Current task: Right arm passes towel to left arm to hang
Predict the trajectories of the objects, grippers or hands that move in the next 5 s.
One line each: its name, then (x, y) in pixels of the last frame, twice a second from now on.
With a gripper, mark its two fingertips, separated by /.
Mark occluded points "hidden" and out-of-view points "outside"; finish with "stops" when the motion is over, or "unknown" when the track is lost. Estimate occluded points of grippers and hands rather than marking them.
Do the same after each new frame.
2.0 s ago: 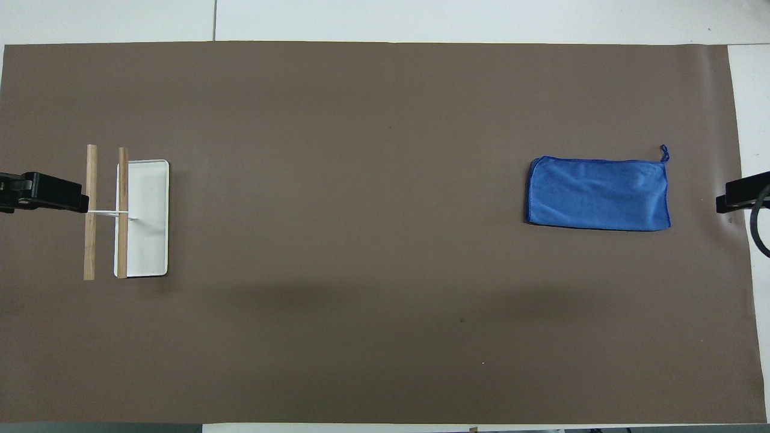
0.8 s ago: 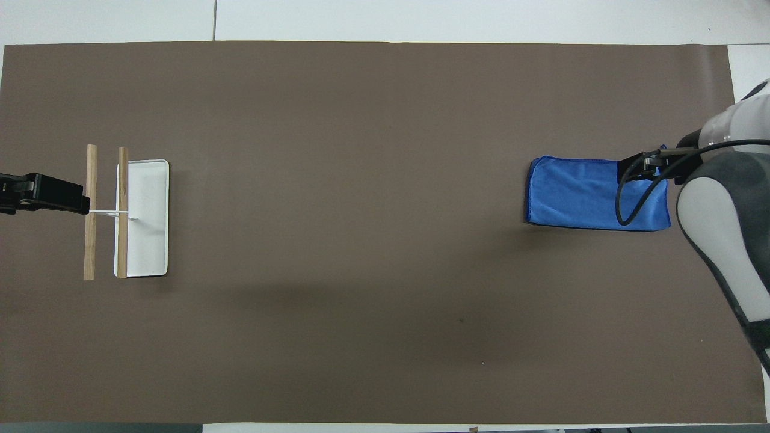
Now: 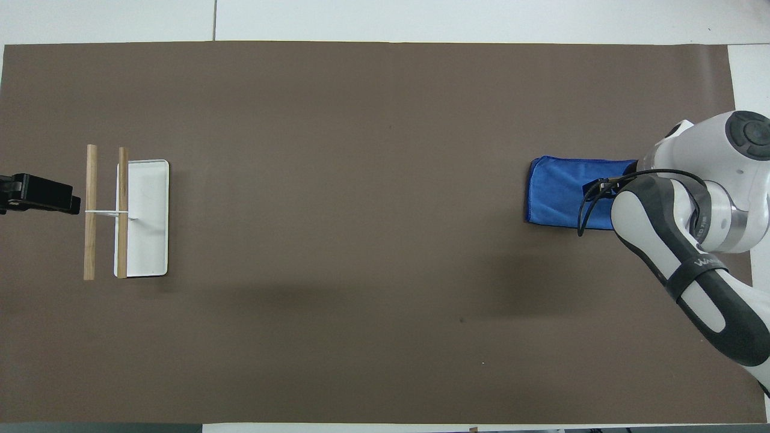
blue towel: (599, 194) (599, 194) (599, 193) (597, 192) (590, 187) (555, 181) (442, 191) (321, 200) (279, 208) stops
robot's left gripper: (74, 206)/(5, 206) (73, 206)/(4, 206) (74, 207)/(5, 207) (76, 208)/(9, 208) (77, 208)/(10, 208) (77, 208)/(10, 208) (81, 214)/(14, 213) (122, 212)/(65, 225) (203, 169)/(167, 209) (254, 162)/(227, 209) (274, 151)/(256, 201)
robot's right gripper: (627, 194)/(586, 197) (617, 191)/(581, 193) (611, 194)/(581, 196) (601, 193)/(598, 193) (614, 184)/(610, 185) (575, 172)/(572, 171) (447, 182)/(443, 180) (332, 186)/(329, 182) (292, 195)/(290, 191) stops

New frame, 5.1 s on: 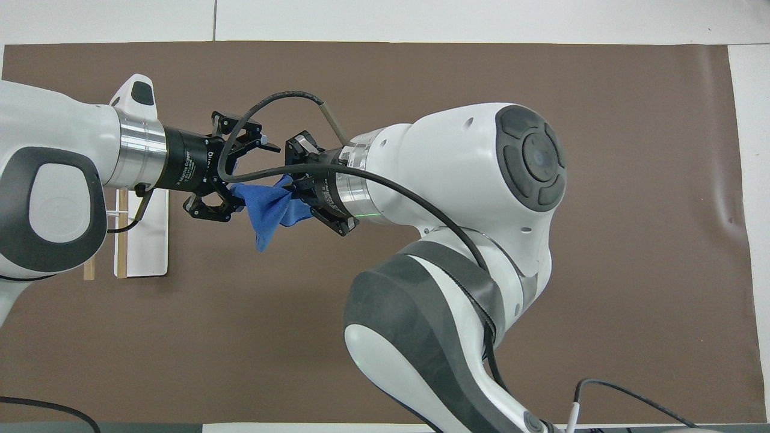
blue towel: (274, 208) (274, 207) (273, 205) (270, 201) (260, 193) (223, 169) (166, 166) (148, 176) (106, 180) (91, 187) (93, 190)
robot's left gripper: (276, 150)/(258, 200) (280, 154)/(266, 200) (266, 174)/(264, 178) (258, 171)/(258, 173) (232, 162)/(231, 163) (180, 138)/(180, 140) (127, 138)/(127, 140) (102, 153)/(102, 155) (43, 163)/(44, 165) (7, 172)/(8, 174) (1, 182)/(2, 184)
robot's right gripper: (292, 192)/(289, 188) (292, 192)/(289, 188) (292, 192)/(289, 188) (293, 193)/(289, 186) (328, 198)/(296, 150) (466, 159)/(418, 129) (624, 154)/(569, 144) outside/(715, 187) outside/(714, 207) outside/(716, 207) outside/(732, 217)

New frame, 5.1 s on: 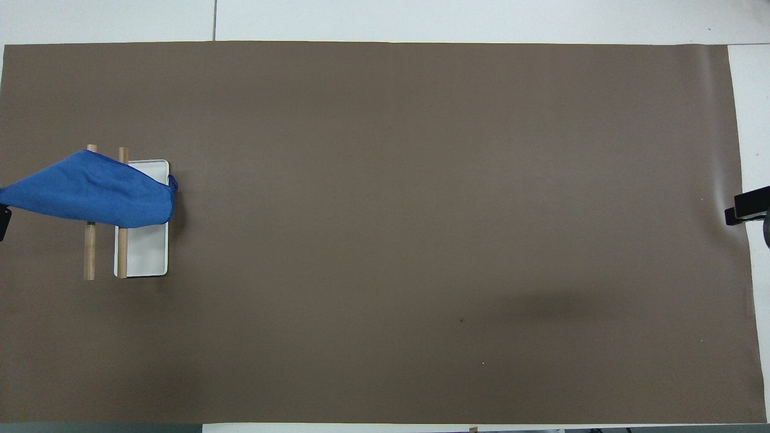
blue towel: (94, 191) (94, 193) (94, 195) (94, 196) (107, 197) (119, 196) stops
robot's left gripper: (11, 189)/(12, 190) (18, 203)/(19, 204) (16, 208)/(17, 209) (21, 211)/(22, 212) (14, 206)/(24, 220) outside/(16, 223) (37, 145)/(37, 197) (126, 132)/(95, 173) (143, 158)/(89, 178) (110, 179)/(44, 188) (114, 195)/(49, 200)

